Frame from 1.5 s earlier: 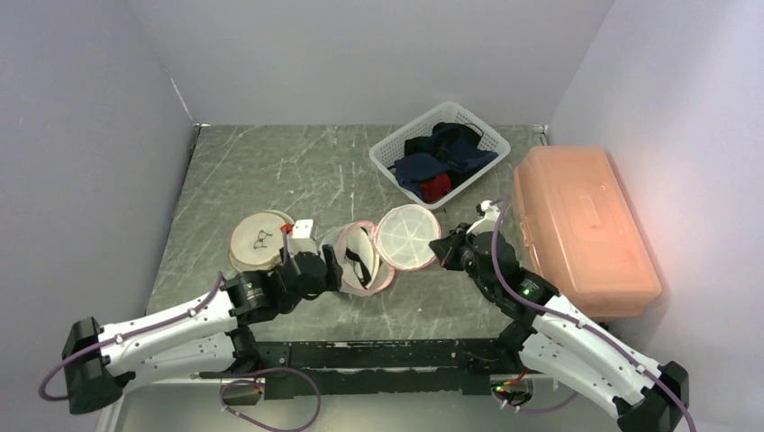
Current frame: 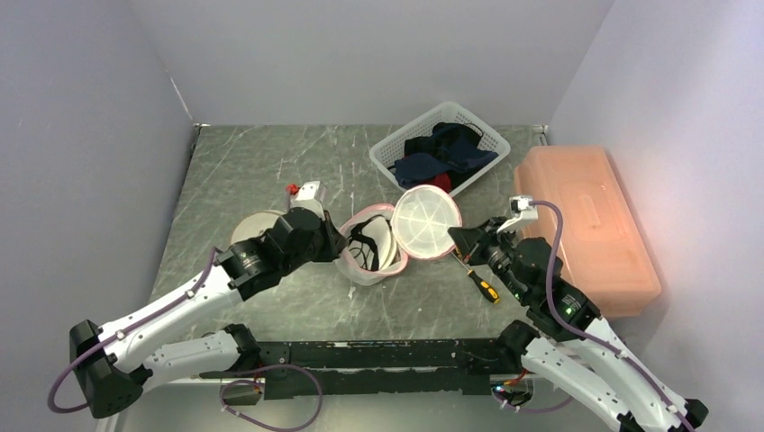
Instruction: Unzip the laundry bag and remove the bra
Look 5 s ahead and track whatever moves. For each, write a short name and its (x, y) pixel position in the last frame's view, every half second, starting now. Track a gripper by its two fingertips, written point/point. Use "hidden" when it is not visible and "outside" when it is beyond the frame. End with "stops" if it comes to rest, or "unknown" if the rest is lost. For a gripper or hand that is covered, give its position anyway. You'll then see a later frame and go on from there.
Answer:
white mesh laundry bag with pink trim: (399, 234) (389, 244) (378, 253) (370, 256) (370, 256) (372, 257) (374, 257) (374, 257) (369, 256) (358, 249) (360, 247)
white bra with black straps: (371, 243) (366, 252) (361, 260) (357, 262) (358, 262) (360, 261) (361, 262) (361, 262) (359, 260) (356, 262) (357, 270)
robot's left gripper: (346, 240)/(346, 240) (334, 265)/(334, 265) (329, 269)/(329, 269) (324, 271)/(324, 271) (330, 269)/(330, 269) (338, 268)/(338, 268) (340, 271)/(340, 271) (341, 273)/(341, 273) (338, 274)/(338, 274) (326, 268)/(326, 268) (325, 256)/(325, 256)
robot's right gripper: (451, 228)/(452, 228) (447, 249)/(448, 250) (438, 231)/(459, 230) (391, 266)/(408, 262) (370, 268)/(389, 268) (359, 262)/(379, 263) (362, 268)/(381, 270) (361, 265)/(374, 267) (367, 264)/(368, 264) (371, 259)/(372, 259) (375, 272)/(375, 272)

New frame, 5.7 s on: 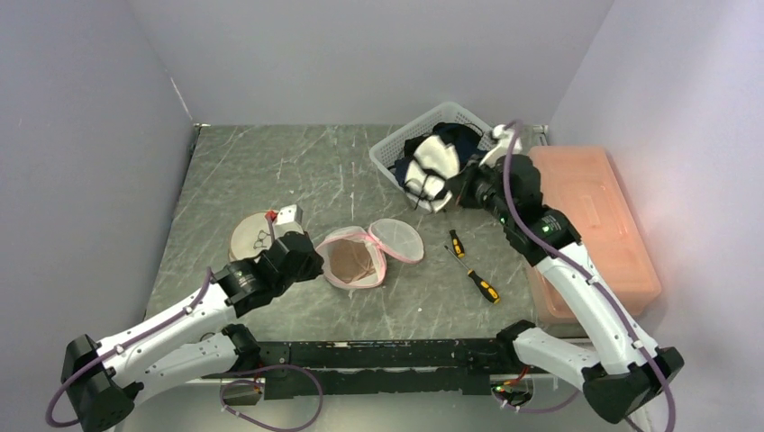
white bra with black straps: (431, 169) (463, 141) (466, 129) (462, 138) stops
beige lace bra: (351, 261) (351, 262) (351, 263) (351, 263) (351, 263) (351, 263) (352, 263) (357, 262) (361, 261) stops
robot's left gripper: (321, 259)/(321, 259) (322, 265)/(322, 265) (322, 268)/(322, 268) (321, 269)/(321, 269) (311, 268)/(315, 267) (309, 267)/(317, 265) (322, 269)/(322, 269) (341, 269)/(341, 269) (350, 267)/(350, 267) (355, 269)/(355, 269) (359, 272)/(359, 272)
robot's right gripper: (448, 182)/(449, 182) (478, 154)/(479, 154) (467, 137)/(468, 137) (460, 146)/(472, 157) (454, 115)/(477, 130) (382, 211)/(400, 208) (356, 269)/(371, 264) (369, 260)/(384, 257) (362, 267)/(377, 265) (370, 271)/(391, 270) (377, 270)/(401, 272)

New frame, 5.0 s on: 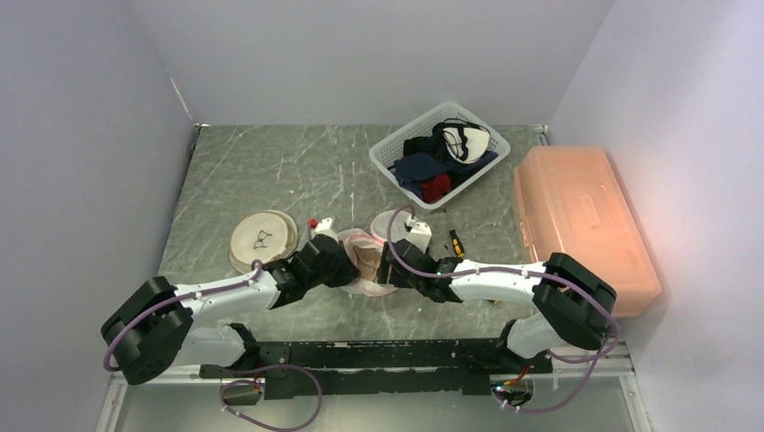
robot's left gripper: (359, 272)/(359, 272) (360, 275)/(360, 275) (367, 280)/(367, 280) (370, 281)/(370, 281) (370, 281)/(370, 281) (369, 281)/(369, 281) (368, 281)/(368, 281) (368, 281)/(368, 281) (369, 280)/(369, 280) (361, 279)/(361, 279) (342, 272)/(342, 272)
robot's right gripper: (379, 271)/(402, 273) (375, 263)/(396, 266) (375, 260)/(395, 264) (380, 261)/(396, 266) (379, 256)/(397, 259) (376, 260)/(394, 263) (377, 252)/(395, 255) (374, 259)/(392, 262) (375, 266)/(388, 268) (380, 256)/(381, 256) (380, 250)/(380, 250)

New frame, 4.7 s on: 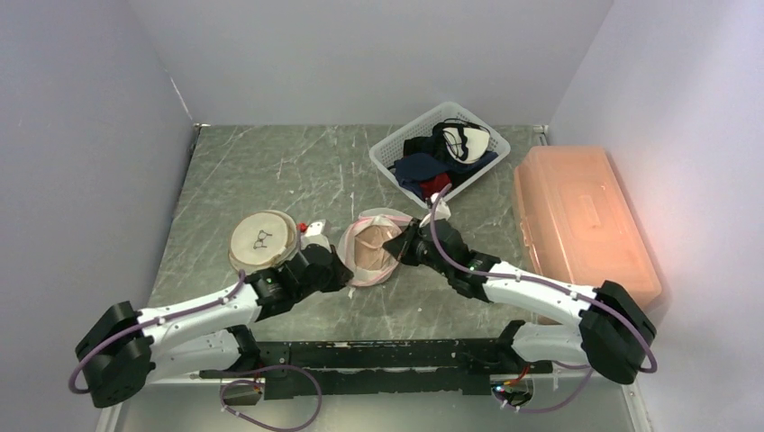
white mesh laundry bag with pink trim: (376, 246) (373, 254) (371, 260) (382, 248) (390, 240) (392, 232) (395, 224) (392, 244) (399, 260) (394, 276) (400, 273)
beige lace bra: (374, 247) (372, 246) (372, 242) (381, 228) (386, 216) (387, 203) (378, 199) (385, 216) (387, 246) (386, 257) (384, 257)
robot's left gripper: (351, 273)/(351, 273) (340, 271)/(340, 271) (338, 268)/(338, 268) (352, 271)/(352, 271) (369, 267)/(369, 267) (379, 260)/(379, 260) (392, 252)/(392, 252) (341, 266)/(362, 265) (327, 256)/(350, 260) (349, 249)/(364, 253) (377, 256)/(377, 256)
robot's right gripper: (385, 245)/(386, 245) (374, 254)/(375, 254) (388, 246)/(388, 245) (399, 233)/(399, 233) (407, 217)/(408, 216) (410, 202)/(410, 202) (403, 193)/(403, 193) (410, 213)/(410, 213) (407, 244)/(407, 243) (405, 253)/(406, 252) (402, 261)/(404, 254)

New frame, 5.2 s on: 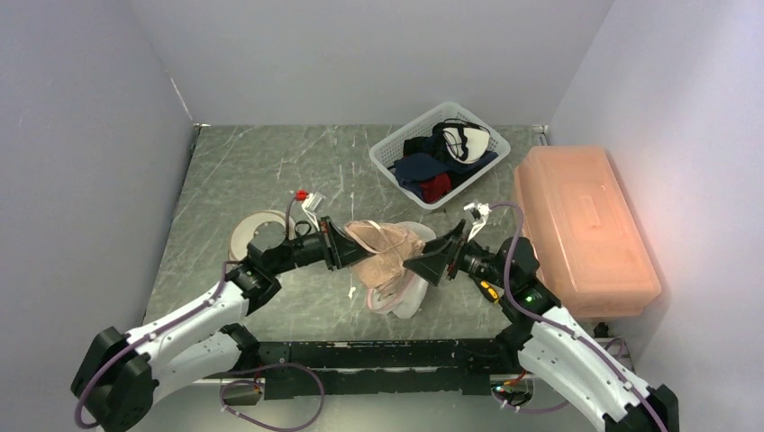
white mesh laundry bag with pink trim: (403, 271) (433, 278) (433, 278) (431, 276) (430, 276) (430, 276) (430, 276) (430, 276) (430, 276) (430, 275) (423, 267)
beige lace bra: (383, 257) (382, 253) (393, 238) (421, 173) (433, 132) (424, 153) (428, 166) stops
robot's left gripper: (374, 250)/(374, 250) (370, 246)/(370, 246) (380, 246)/(380, 246) (355, 227)/(373, 234) (309, 237)/(332, 236) (314, 249)/(338, 246) (318, 253)/(343, 249) (341, 263)/(365, 258) (386, 276)/(410, 277) (383, 257)/(404, 253) (386, 254)/(386, 254)
robot's right gripper: (404, 260)/(417, 247) (415, 255)/(432, 242) (399, 242)/(407, 235) (412, 199)/(413, 199) (447, 121)/(448, 121) (434, 148)/(435, 148) (434, 155)/(456, 169) (451, 138)/(482, 153) (446, 230)/(473, 240) (448, 242)/(473, 251) (447, 245)/(473, 253)

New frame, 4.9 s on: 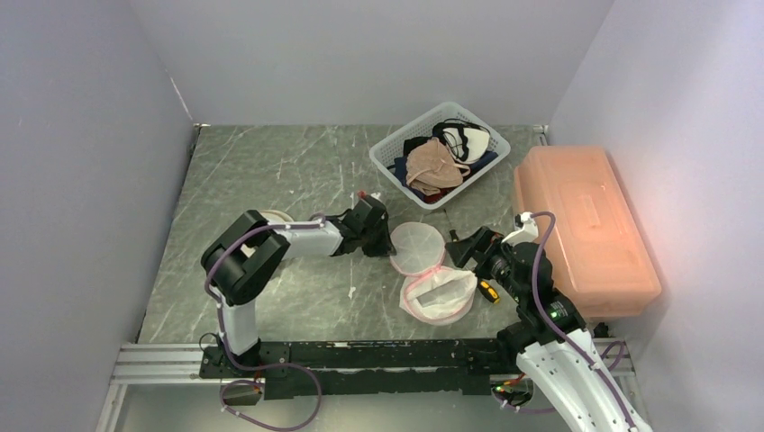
white mesh laundry bag with pink trim: (430, 274) (404, 245) (388, 249) (383, 248) (367, 228) (354, 237) (354, 231) (361, 235) (368, 242) stops
robot's left gripper: (394, 252)/(394, 252) (362, 220)/(362, 220) (340, 237)/(340, 237) (336, 236)/(336, 236) (318, 207)/(318, 207) (305, 225)/(305, 225) (309, 212)/(309, 212) (324, 212)/(324, 212) (340, 216)/(340, 216) stops
robot's right gripper: (448, 244)/(473, 253) (437, 248)/(461, 254) (430, 269)/(450, 275) (437, 267)/(437, 267) (420, 221)/(421, 221) (402, 252)/(403, 252) (404, 257)/(404, 257) (386, 230)/(412, 233) (375, 192)/(395, 208) (363, 180)/(379, 200) (362, 188)/(367, 195)

